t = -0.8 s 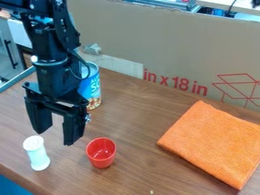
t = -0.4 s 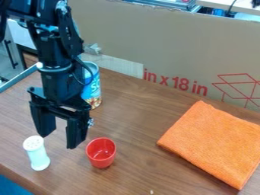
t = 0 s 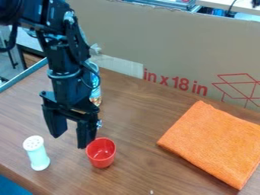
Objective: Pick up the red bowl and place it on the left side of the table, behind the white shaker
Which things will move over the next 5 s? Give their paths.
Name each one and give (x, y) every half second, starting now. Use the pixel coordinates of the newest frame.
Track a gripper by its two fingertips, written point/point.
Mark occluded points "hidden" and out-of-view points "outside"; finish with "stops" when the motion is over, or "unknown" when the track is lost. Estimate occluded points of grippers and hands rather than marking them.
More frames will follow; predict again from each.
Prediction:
red bowl: (101, 153) (101, 153) (101, 153) (101, 153) (100, 145) (88, 125) (36, 79) (8, 97) (2, 115) (2, 116) (1, 118)
black robot gripper: (57, 137)/(82, 148) (68, 141)/(92, 150) (72, 146)/(95, 155) (76, 149)/(94, 157) (78, 143)/(89, 147) (69, 124)/(75, 126) (17, 83)/(22, 82) outside outside outside (0, 83)/(12, 89)

